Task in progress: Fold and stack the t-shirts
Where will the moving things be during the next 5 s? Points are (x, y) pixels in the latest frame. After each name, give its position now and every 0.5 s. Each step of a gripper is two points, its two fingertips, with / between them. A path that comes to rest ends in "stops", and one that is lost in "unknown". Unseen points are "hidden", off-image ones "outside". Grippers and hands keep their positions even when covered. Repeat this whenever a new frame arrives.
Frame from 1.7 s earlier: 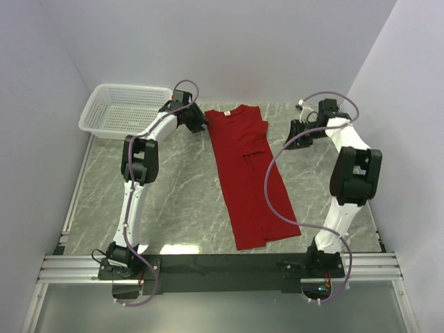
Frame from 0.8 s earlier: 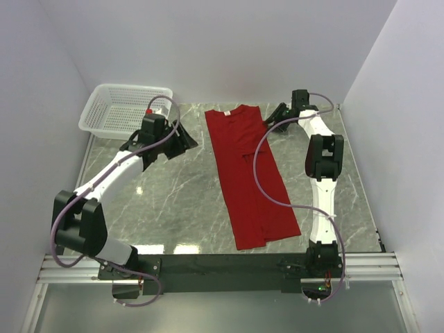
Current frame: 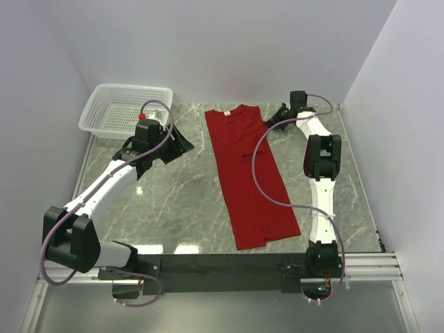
robot's left gripper: (181, 154)/(193, 146) (182, 155)/(193, 148) (183, 158)/(194, 151) (183, 162)/(194, 155) (182, 161)/(193, 153) (181, 163)/(192, 155) (181, 166)/(192, 158) (181, 165)/(192, 158) (181, 165)/(191, 157) (181, 166)/(192, 159) (189, 164)/(202, 161)
robot's right gripper: (265, 125)/(265, 126) (265, 124)/(265, 124) (258, 119)/(258, 119) (239, 129)/(240, 129) (242, 119)/(246, 118) (252, 119)/(254, 119) (250, 135)/(251, 136) (251, 135)/(253, 135) (253, 129)/(254, 129) (255, 142)/(255, 142) (259, 123)/(264, 122)

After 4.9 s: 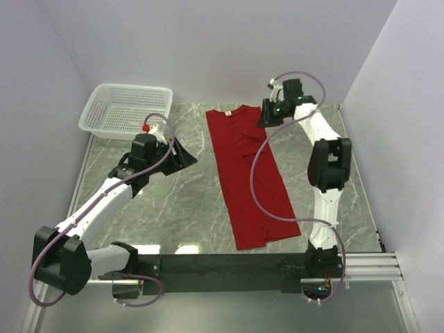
red t-shirt: (250, 177) (250, 177) (250, 177) (250, 177) (250, 177) (249, 176) (248, 175) (246, 167) (244, 155) (244, 151) (243, 149)
robot's left gripper: (185, 165)/(196, 160) (228, 194)/(239, 208) (236, 231)/(241, 248) (239, 236)/(242, 255) (246, 240)/(247, 242) (245, 241)/(245, 241) (244, 241)/(244, 241) (240, 228)/(240, 228) (236, 170)/(236, 170) (226, 159)/(226, 159) (229, 153)/(229, 153)
robot's right gripper: (257, 126)/(260, 126) (284, 170)/(291, 152) (300, 200)/(302, 185) (299, 210)/(301, 195) (300, 230)/(297, 213) (294, 235)/(289, 220) (291, 231)/(289, 225) (283, 218)/(283, 218) (271, 170)/(271, 170) (265, 150)/(265, 150) (266, 146)/(266, 146)

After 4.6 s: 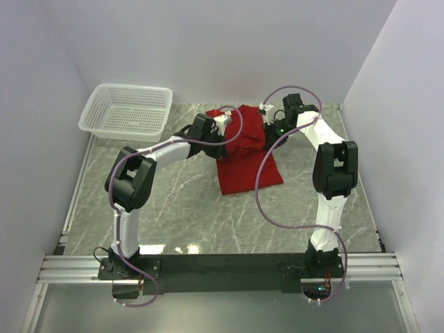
red t-shirt: (243, 150) (243, 148) (243, 148) (243, 148) (243, 148) (242, 148) (241, 148) (242, 149) (251, 182) (254, 185) (252, 171)
robot's left gripper: (227, 156)/(227, 156) (228, 153)/(228, 153) (212, 141)/(227, 144) (220, 171)/(228, 186) (227, 184)/(232, 198) (227, 188)/(229, 194) (227, 188)/(229, 192) (229, 188)/(229, 188) (236, 228)/(236, 228) (236, 217)/(236, 217) (227, 168)/(227, 168)
robot's right gripper: (265, 150)/(265, 150) (266, 145)/(266, 145) (266, 140)/(275, 137) (277, 174)/(279, 165) (282, 183)/(282, 173) (275, 186)/(276, 176) (275, 185)/(276, 177) (275, 179)/(275, 179) (287, 219)/(287, 219) (293, 205)/(293, 205) (274, 148)/(274, 148)

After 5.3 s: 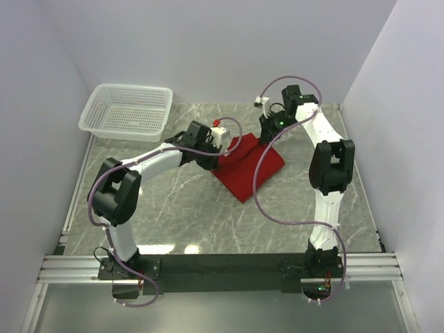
red t-shirt: (248, 166) (242, 163) (239, 160) (237, 159) (236, 157) (236, 156) (236, 156) (236, 156) (237, 157) (239, 153) (240, 151)
robot's left gripper: (218, 167)/(218, 167) (207, 155)/(207, 155) (204, 157)/(204, 157) (203, 151)/(203, 151) (191, 142)/(206, 145) (192, 140)/(207, 141) (189, 165)/(203, 163) (190, 166)/(203, 164) (190, 167)/(203, 165) (190, 168)/(204, 166) (193, 171)/(206, 169)
robot's right gripper: (260, 143)/(260, 143) (246, 136)/(246, 136) (242, 134)/(242, 134) (242, 136)/(242, 136) (242, 131)/(250, 128) (245, 117)/(253, 114) (241, 132)/(249, 130) (243, 130)/(243, 130) (251, 136)/(251, 136) (255, 125)/(255, 125) (259, 123)/(264, 123)

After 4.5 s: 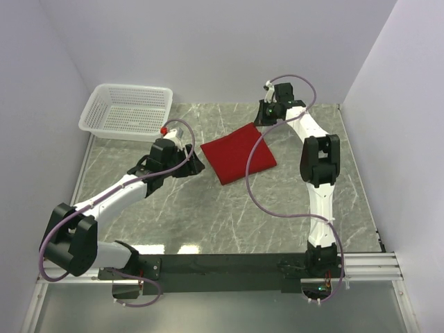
red t-shirt: (239, 153) (240, 151) (241, 150) (241, 150) (241, 149) (241, 149) (241, 150) (239, 151) (280, 145) (303, 144) (313, 144)
robot's left gripper: (190, 168)/(204, 166) (192, 170)/(206, 169) (218, 161)/(227, 161) (229, 169)/(234, 169) (215, 162)/(226, 161) (182, 152)/(199, 150) (171, 171)/(188, 167) (170, 175)/(187, 171) (173, 178)/(190, 174) (179, 178)/(195, 176) (174, 173)/(193, 170)
robot's right gripper: (254, 125)/(254, 125) (259, 123)/(263, 123) (263, 135)/(263, 135) (261, 156)/(261, 156) (268, 147)/(271, 147) (260, 134)/(273, 137) (255, 139)/(265, 141) (258, 143)/(258, 143) (299, 144)/(299, 144) (331, 135)/(334, 135) (320, 134)/(335, 134)

